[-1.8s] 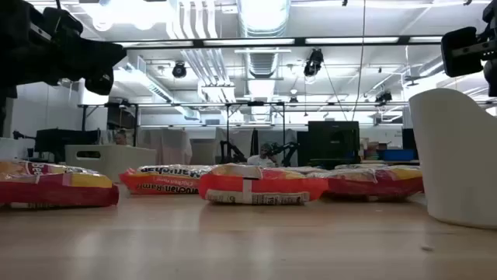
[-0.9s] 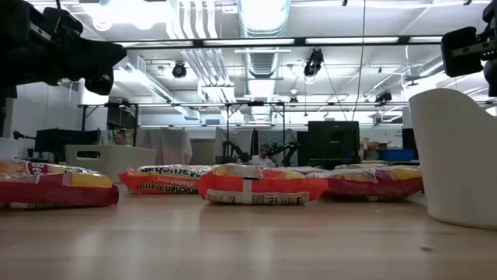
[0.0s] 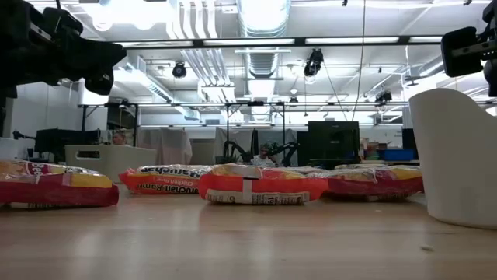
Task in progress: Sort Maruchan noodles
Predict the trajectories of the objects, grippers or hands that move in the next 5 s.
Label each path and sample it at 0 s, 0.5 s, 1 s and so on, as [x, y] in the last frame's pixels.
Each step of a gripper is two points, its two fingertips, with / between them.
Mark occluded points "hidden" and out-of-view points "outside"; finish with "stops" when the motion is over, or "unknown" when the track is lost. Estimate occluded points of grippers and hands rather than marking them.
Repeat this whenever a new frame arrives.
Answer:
robot's left gripper: [125, 54]/[123, 51] [125, 54]/[123, 51] [125, 54]/[123, 51] [125, 54]/[123, 51] [125, 54]/[123, 51] [125, 46]/[123, 43] [120, 18]/[118, 14] [115, 15]/[114, 11] outside [182, 21]/[182, 17] [187, 106]/[190, 104]
robot's right gripper: outside outside outside outside outside [450, 26]/[450, 26] [400, 15]/[400, 15] [374, 2]/[374, 2] outside outside [364, 3]/[364, 3]

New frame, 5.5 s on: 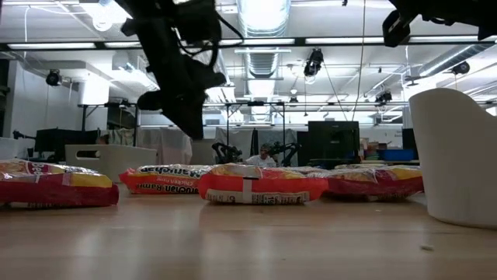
orange ramen packet: [193, 174] [193, 174] [193, 174] [192, 170] [199, 156] [202, 110] [177, 82] [148, 102] [136, 129] [135, 145] [138, 151]
robot's left gripper: [196, 139]/[199, 139] [209, 148]/[218, 151] [204, 165]/[218, 174] [199, 170]/[206, 176] [206, 157]/[206, 157] [207, 87]/[207, 87] [176, 58]/[176, 58] [154, 94]/[154, 94] [136, 120]/[136, 120] [139, 135]/[140, 135] [140, 139]/[142, 138]

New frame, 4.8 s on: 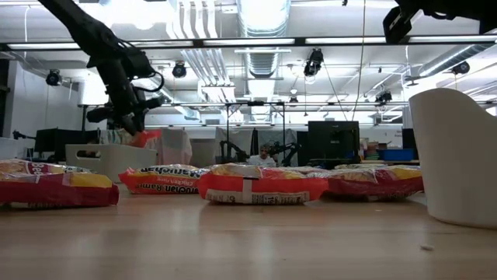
robot's left gripper: [139, 140]/[141, 139] [137, 138]/[144, 136] [163, 105]/[170, 101] [197, 95]/[203, 89] [209, 64]/[207, 56] [203, 49]/[196, 43] [192, 37]/[192, 33] stops
robot's right gripper: outside outside outside outside outside [344, 29]/[344, 29] [308, 65]/[308, 65] [295, 110]/[295, 110] [305, 137]/[305, 137] [305, 145]/[316, 149] [298, 167]/[317, 174]

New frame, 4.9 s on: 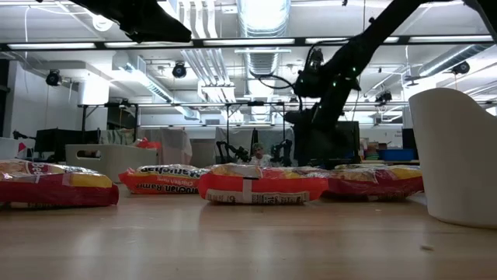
blue and yellow ramen packet: [295, 174] [295, 174] [290, 173] [281, 138] [275, 66] hidden [495, 27] [478, 56] [477, 72] [476, 88] [471, 103]
white curved plastic bin: [467, 159] [467, 159] [467, 159] [467, 159] [467, 159] [467, 159] [467, 159] [467, 159] [465, 159] [463, 159] [455, 159]
robot's right gripper: [297, 162]/[315, 169] [295, 178]/[311, 185] [294, 175]/[297, 176] [286, 140]/[286, 140] [282, 51]/[282, 51] outside outside outside outside outside [495, 64]/[495, 64]

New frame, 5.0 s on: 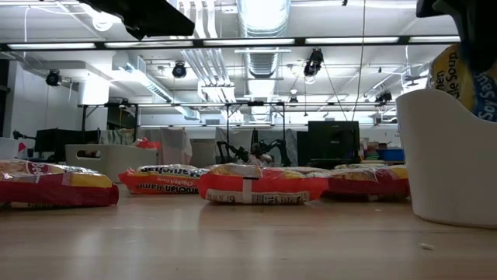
blue and yellow ramen packet: [471, 103] [471, 120] stops
robot's left gripper: [192, 31]/[192, 27] [192, 31]/[192, 27] [192, 31]/[192, 26] [195, 29]/[195, 24] [212, 22]/[214, 15] [231, 43]/[236, 34] [247, 72]/[255, 64] [252, 117]/[262, 111] [258, 154]/[276, 144] [257, 175]/[278, 164] [261, 180]/[279, 170]
robot's right gripper: [495, 64]/[495, 64] [490, 74]/[487, 74] outside [401, 11]/[397, 15] outside/[341, 0] outside outside [382, 3]/[379, 6] [383, 13]/[380, 16] stops

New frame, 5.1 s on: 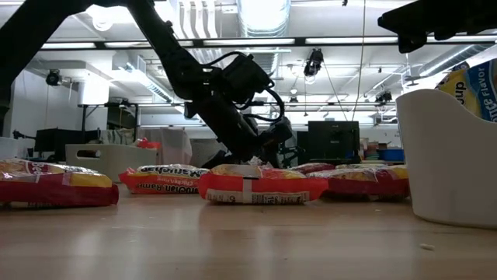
dark red and yellow ramen packet: [301, 174] [297, 170] [277, 123] [240, 59] [143, 44] [29, 72] [0, 117] hidden hidden hidden [4, 131]
robot's left gripper: [262, 178]/[278, 170] [273, 166]/[274, 166] [278, 93]/[278, 93] [253, 14]/[253, 14] [130, 7]/[130, 7] [34, 26]/[34, 26] outside outside outside outside [21, 115]/[26, 120]

